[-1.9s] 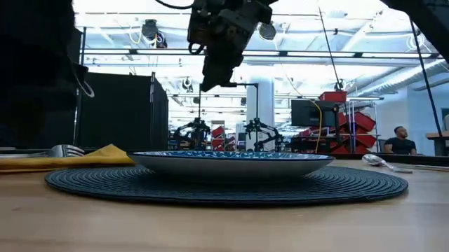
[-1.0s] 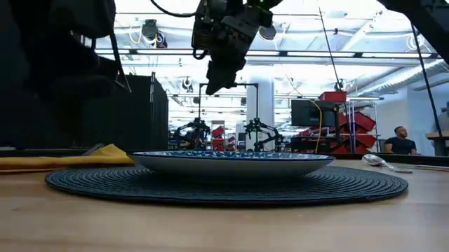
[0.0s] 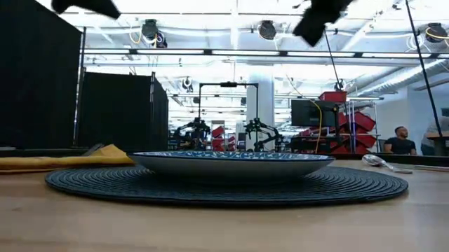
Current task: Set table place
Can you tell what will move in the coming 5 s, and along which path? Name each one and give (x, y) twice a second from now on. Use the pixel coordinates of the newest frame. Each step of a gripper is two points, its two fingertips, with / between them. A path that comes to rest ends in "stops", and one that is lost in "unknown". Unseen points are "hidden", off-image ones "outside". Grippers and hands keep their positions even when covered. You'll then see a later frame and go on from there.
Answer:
silver fork: (51, 155) (51, 155) (51, 155) (51, 155) (51, 155) (51, 155) (51, 155) (51, 155) (51, 154) (54, 152) (58, 139)
left gripper: (58, 13)/(117, 17) (73, 20)/(131, 32) (88, 27)/(146, 47) (92, 32)/(150, 55) (98, 74)/(119, 80) (81, 105)/(92, 106) (53, 131)/(62, 130) (28, 153)/(36, 152) (26, 159)/(35, 157) (35, 156)/(41, 156) (42, 142)/(48, 140)
right gripper: (294, 32)/(313, 46) (303, 39)/(327, 61) (312, 46)/(341, 77) (314, 49)/(344, 81) (315, 55)/(319, 69) (311, 65)/(307, 76) (309, 63)/(305, 75) stops

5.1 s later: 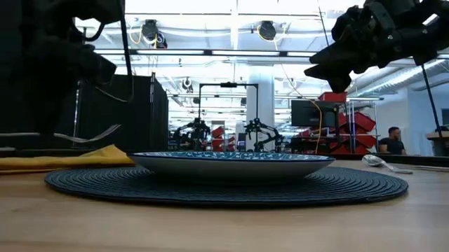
silver fork: (59, 136) (63, 153) (69, 153) (73, 152) (74, 151) (70, 152) stops
yellow cloth napkin: (63, 161) (63, 161) (58, 160) (52, 159) (49, 159) (50, 162) stops
left gripper: (43, 138)/(50, 137) (46, 155)/(53, 154) (48, 155)/(58, 154) (51, 152)/(63, 151) (51, 152)/(63, 151) (44, 154)/(57, 154) (36, 156)/(56, 155) (39, 122)/(86, 124) (63, 58)/(120, 63) (81, 19)/(104, 26) (88, 5)/(98, 12)
right gripper: (309, 60)/(304, 72) (309, 59)/(305, 71) (314, 60)/(307, 73) (318, 62)/(310, 74) (321, 61)/(311, 74) (320, 58)/(310, 71) (319, 57)/(310, 69) (316, 60)/(308, 72) (320, 80)/(319, 90) (341, 120)/(351, 129) (371, 141)/(384, 147)

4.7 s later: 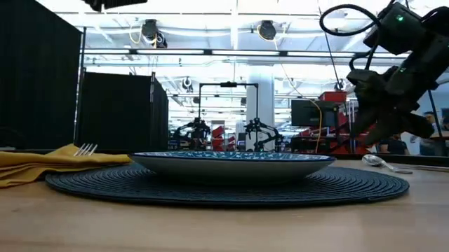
silver spoon: (384, 164) (384, 164) (384, 164) (383, 164) (381, 163) (372, 164) (357, 165) (334, 160) stops
silver table knife: (427, 167) (427, 167) (427, 167) (427, 168) (427, 168) (424, 169) (419, 172) (411, 173) stops
right gripper: (349, 136)/(363, 145) (385, 145)/(397, 149) (421, 153)/(431, 153) (422, 160)/(430, 160) (422, 167)/(430, 167) (414, 170)/(422, 170) (400, 170)/(408, 170) (378, 170)/(387, 170) (369, 162)/(380, 162) (352, 153)/(365, 155) (345, 149)/(357, 153)

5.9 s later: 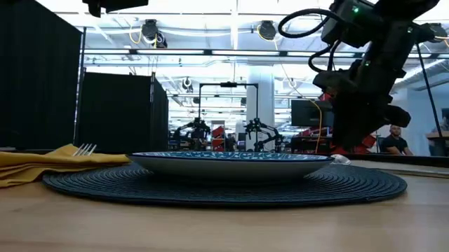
silver spoon: (337, 160) (337, 160) (337, 160) (337, 160) (348, 158) (363, 157) (376, 159) (388, 165) (399, 166) (405, 166) (409, 166)
right gripper: (335, 146)/(349, 150) (340, 150)/(353, 154) (343, 155)/(356, 158) (338, 163)/(352, 164) (351, 163)/(362, 163) (369, 161)/(376, 161) (378, 162)/(384, 162) (384, 167)/(392, 167) (399, 168)/(407, 168) (407, 169)/(414, 169) (399, 166)/(408, 165)

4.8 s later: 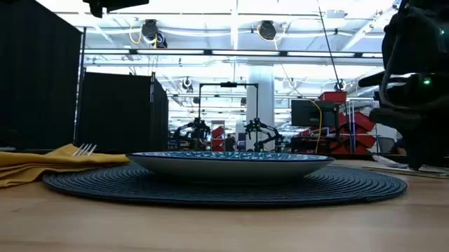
silver table knife: (411, 172) (411, 172) (411, 172) (411, 172) (414, 173) (419, 175) stops
left gripper: (91, 10)/(100, 17) (91, 10)/(100, 17) (91, 10)/(100, 17) (91, 10)/(100, 17) (90, 9)/(99, 17) (89, 6)/(99, 13) (88, 4)/(98, 11) stops
right gripper: (412, 169)/(418, 169) (380, 160)/(393, 157) (366, 162)/(381, 160) (366, 169)/(377, 167) (376, 172)/(386, 169) (386, 173)/(399, 171) (391, 163)/(409, 165) (396, 144)/(420, 155) (410, 158)/(433, 162) (420, 169)/(437, 168) (429, 173)/(437, 172)

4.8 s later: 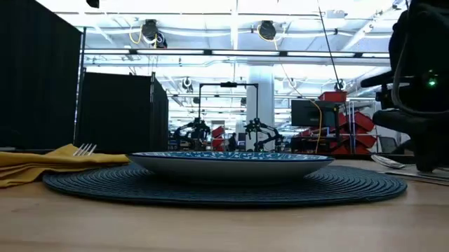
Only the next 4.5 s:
silver spoon: (407, 165) (417, 167) stops
left gripper: (87, 1)/(97, 8) outside outside outside outside (10, 17)/(74, 12) (47, 14)/(80, 17) (81, 18)/(90, 27) (97, 30)/(101, 38) (110, 40)/(110, 48)
right gripper: (422, 172)/(431, 171) (439, 175)/(447, 175) (448, 172)/(448, 167) (438, 174)/(447, 174) (389, 112)/(400, 118) (375, 32)/(386, 56) (361, 21)/(360, 43) (348, 41)/(339, 53) (346, 62)/(340, 71) (345, 78)/(340, 85)

